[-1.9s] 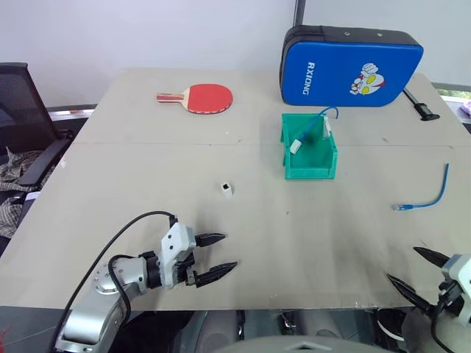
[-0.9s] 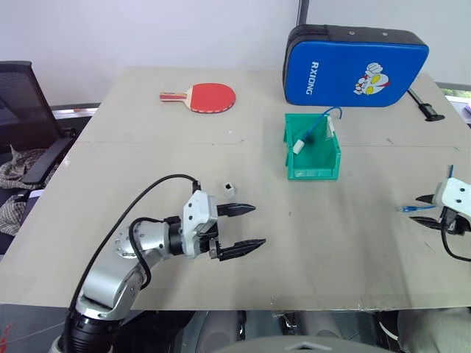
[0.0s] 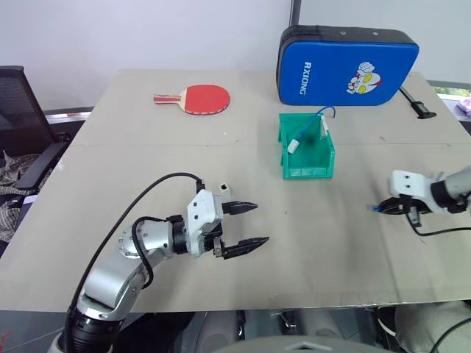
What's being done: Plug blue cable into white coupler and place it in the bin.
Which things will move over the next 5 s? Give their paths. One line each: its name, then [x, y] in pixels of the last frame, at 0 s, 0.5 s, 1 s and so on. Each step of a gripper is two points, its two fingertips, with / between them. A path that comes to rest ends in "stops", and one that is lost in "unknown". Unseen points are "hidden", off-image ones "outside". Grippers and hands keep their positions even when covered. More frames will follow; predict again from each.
blue network cable: [412, 201] [337, 208] [340, 210] [342, 212] [350, 246] [346, 250] [344, 252] [347, 232] [347, 184] [333, 182] [351, 173]
left gripper: [258, 206]/[269, 238] [255, 203]/[266, 233] [274, 208]/[280, 227] [292, 213]/[295, 220] [297, 217]/[298, 221] [293, 216]/[293, 226] [297, 215]/[296, 228] [299, 225]/[300, 231] [301, 195]/[303, 201] [293, 198]/[295, 202] [296, 204]/[297, 208]
right gripper: [379, 204]/[377, 211] [304, 213]/[302, 219] [336, 220]/[329, 233] [368, 228]/[356, 246] [386, 225]/[361, 255] [378, 234]/[354, 266] [372, 245]/[349, 279] [373, 241]/[347, 274] [339, 199]/[322, 208] [312, 191]/[296, 198] [300, 193]/[294, 198]

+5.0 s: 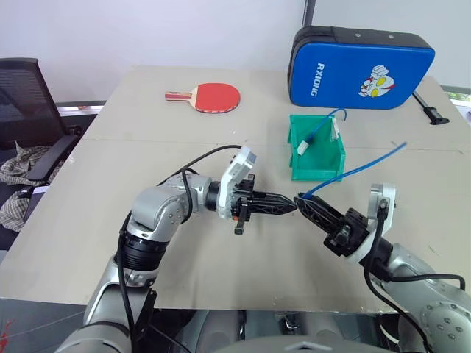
blue network cable: [351, 173] [354, 177] [358, 175] [361, 178] [321, 161] [300, 151] [296, 150] [289, 149] [281, 151] [283, 149] [297, 140]
white coupler: hidden [233, 190] [235, 189] [234, 187] [259, 198] [271, 205] [271, 206] [270, 207] [270, 208] [277, 202] [293, 184]
left gripper: [296, 204]/[297, 208] [267, 187]/[275, 203] [230, 181]/[242, 197] [232, 183]/[239, 192] [260, 194]/[266, 203] [272, 200]/[278, 211] [272, 201]/[277, 212] [272, 201]/[277, 212] [271, 202]/[277, 214] [280, 194]/[286, 204] [302, 169]/[308, 176]
right gripper: [300, 193]/[294, 198] [309, 192]/[303, 195] [307, 191]/[301, 195] [308, 194]/[301, 199] [285, 191]/[281, 198] [272, 191]/[270, 198] [272, 192]/[270, 201] [271, 193]/[269, 202] [270, 196]/[269, 204] [287, 196]/[281, 205] [329, 190]/[309, 203]

